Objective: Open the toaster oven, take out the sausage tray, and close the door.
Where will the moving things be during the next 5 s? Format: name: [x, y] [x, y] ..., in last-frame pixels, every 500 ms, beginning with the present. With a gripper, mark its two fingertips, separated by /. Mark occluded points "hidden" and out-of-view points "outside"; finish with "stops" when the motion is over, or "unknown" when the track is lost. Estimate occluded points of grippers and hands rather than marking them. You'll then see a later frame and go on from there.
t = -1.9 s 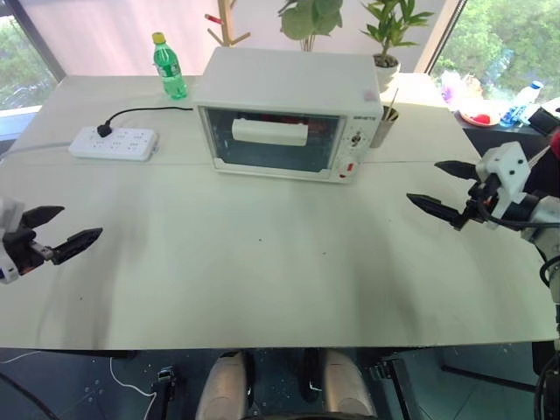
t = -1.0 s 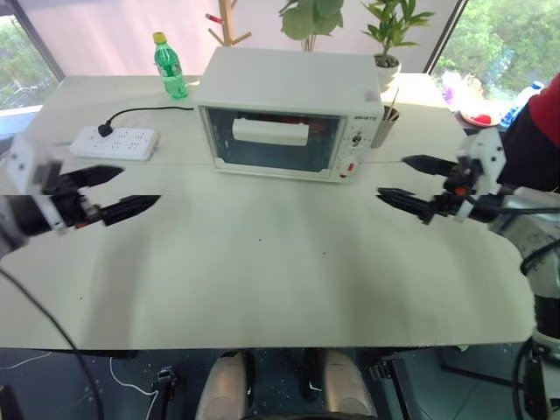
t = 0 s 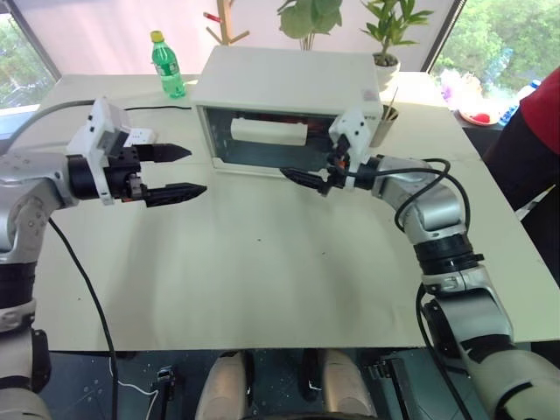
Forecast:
glass oven door with white handle: [271, 142] [268, 147] [268, 158] [270, 141] [263, 141] [267, 142] [265, 147] [261, 162] [262, 171] [263, 174] [266, 189]
left gripper: [193, 153]/[207, 187] [193, 128]/[212, 160] [210, 123]/[215, 132] [220, 139]/[222, 142] [209, 135]/[214, 147] [187, 137]/[205, 168] [190, 129]/[207, 158] [207, 110]/[221, 133] [221, 145]/[226, 152] [225, 157]/[227, 160] [222, 179]/[224, 182]
right gripper: [305, 141]/[279, 169] [297, 154]/[268, 182] [292, 177]/[267, 204] [291, 184]/[268, 210] [296, 153]/[271, 180] [299, 141]/[269, 169] [294, 149]/[263, 177] [287, 174]/[263, 207] [285, 183]/[264, 218] [319, 204]/[299, 235] [350, 192]/[327, 223]

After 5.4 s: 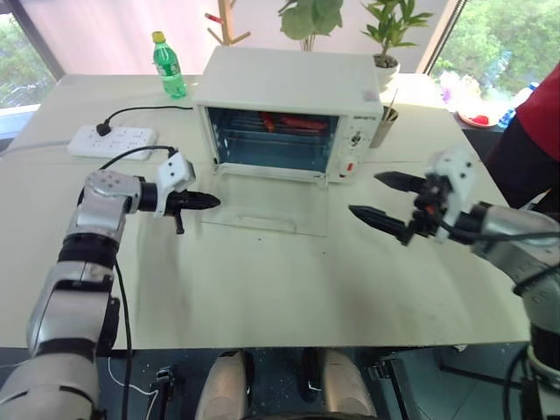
glass oven door with white handle: [268, 202] [265, 202] [262, 202] [261, 202] [259, 202] [258, 204] [256, 204] [254, 202] stops
white toaster oven: [287, 111] [284, 111] [281, 111] [280, 111] [278, 111] [275, 110] [273, 111] stops
ridged metal tray: [275, 121] [272, 121] [269, 121] [268, 121] [266, 120] [263, 123] [260, 128] stops
orange-red sausage: [266, 118] [263, 118] [260, 118] [259, 118] [258, 117] [256, 121] [251, 126] stops
dark red sausage: [304, 123] [301, 123] [297, 122] [296, 121] [294, 121] [292, 126] [289, 134] stops
left gripper: [219, 200]/[221, 203] [217, 179]/[226, 190] [214, 149]/[232, 171] [213, 140]/[230, 161] [212, 137]/[227, 156] [214, 133]/[225, 152] [214, 129]/[226, 148] [212, 128]/[226, 146] stops
right gripper: [374, 176]/[347, 207] [327, 145]/[311, 171] [282, 122]/[278, 143] [278, 123]/[276, 139] [275, 126]/[274, 134] [275, 135]/[274, 138] [276, 141]/[275, 144] [276, 155]/[275, 158] [275, 151]/[273, 162] [270, 131]/[267, 152] [266, 130]/[263, 150]

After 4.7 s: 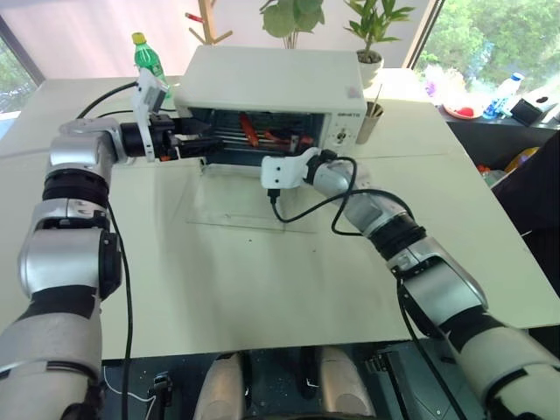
ridged metal tray: [260, 129] [258, 128] [258, 127] [258, 127] [258, 133] [258, 137] [259, 137] [259, 137] [260, 137] [261, 137] [265, 154]
orange-red sausage: [249, 129] [248, 128] [248, 127] [248, 127] [247, 133] [247, 136] [248, 136] [248, 136] [249, 136] [250, 136] [255, 157]
dark red sausage: [289, 137] [287, 134] [287, 133] [287, 133] [284, 144] [283, 150] [284, 150] [285, 150] [286, 148] [287, 147] [295, 168]
right gripper: [267, 130]/[264, 152] [265, 130]/[263, 149] [263, 138]/[262, 143] [262, 139]/[261, 143] [271, 162]/[270, 166] [274, 167]/[273, 176] [267, 147]/[266, 168] [262, 144]/[261, 163] [262, 146]/[261, 158] [262, 148]/[261, 153] [269, 172]/[270, 177]

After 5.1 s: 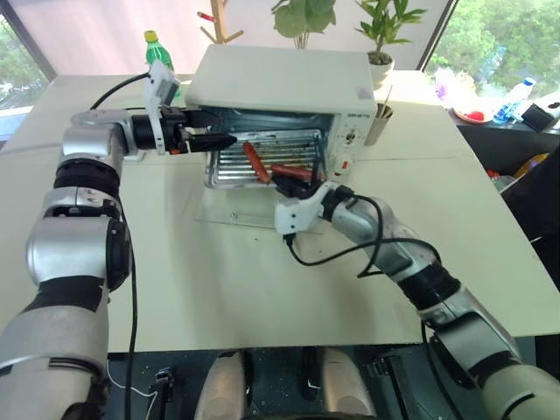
glass oven door with white handle: [263, 200] [259, 200] [263, 201] [262, 201] [268, 202] [270, 202] [271, 201] [270, 201] [267, 202] [274, 186] [279, 141]
white toaster oven: [282, 111] [277, 111] [283, 112] [282, 113] [287, 114] [289, 113] [291, 113] [290, 112] [287, 111] [294, 112] [294, 112]
ridged metal tray: [266, 158] [272, 175] [267, 191] [266, 213] [268, 217] [252, 227] [231, 235] [186, 236] [116, 230] [77, 236] [122, 237]
orange-red sausage: [256, 163] [262, 181] [262, 198] [263, 220] [264, 223] [251, 232] [234, 240] [196, 240] [130, 234] [93, 241] [136, 241]
dark red sausage: [297, 173] [305, 191] [307, 201] [309, 218] [312, 220] [296, 225] [277, 228] [238, 218] [166, 197] [131, 203] [181, 214]
left gripper: [220, 119]/[237, 139] [202, 126]/[217, 143] [187, 203]/[191, 206] [225, 223]/[228, 225] [242, 230]/[244, 233] [230, 241]/[233, 244] [215, 252]/[217, 255] [180, 258]/[183, 261] [121, 256]/[125, 261] [84, 262]/[88, 267] [122, 259]/[125, 263]
right gripper: [271, 178]/[272, 183] [283, 199]/[286, 206] [284, 210]/[289, 219] [288, 230]/[294, 238] [291, 231]/[297, 241] [308, 226]/[309, 243] [329, 217]/[325, 241] [349, 212]/[341, 237] [343, 212]/[333, 230] [326, 198]/[315, 214] [338, 185]/[324, 208]

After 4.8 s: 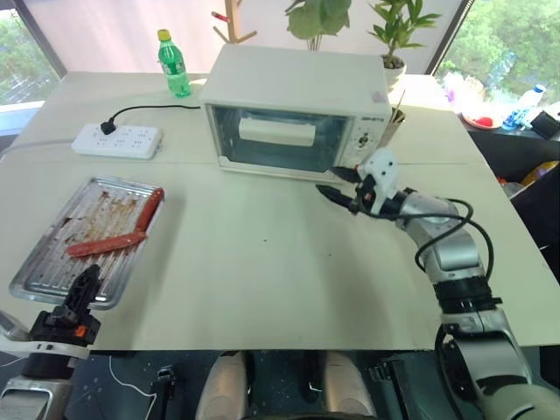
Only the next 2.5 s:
glass oven door with white handle: [279, 141] [278, 141] [277, 141] [280, 142] [272, 143] [260, 144]
white toaster oven: [295, 112] [293, 112] [293, 112] [297, 113] [287, 115] [275, 115]
ridged metal tray: [90, 241] [171, 231] [246, 238] [278, 244] [275, 247] [265, 249]
orange-red sausage: [107, 245] [181, 235] [246, 246] [275, 254] [273, 256] [264, 257]
dark red sausage: [150, 210] [227, 219] [294, 249] [322, 263] [317, 264] [306, 262]
left gripper: [95, 265]/[99, 270] [162, 250]/[165, 253] [221, 248]/[224, 252] [248, 251]/[251, 254] [221, 251]/[229, 259] [182, 250]/[197, 263]
right gripper: [329, 169]/[315, 186] [352, 209]/[338, 242] [388, 227]/[368, 263] [407, 239]/[383, 274] [405, 236]/[381, 270] [399, 229]/[375, 263]

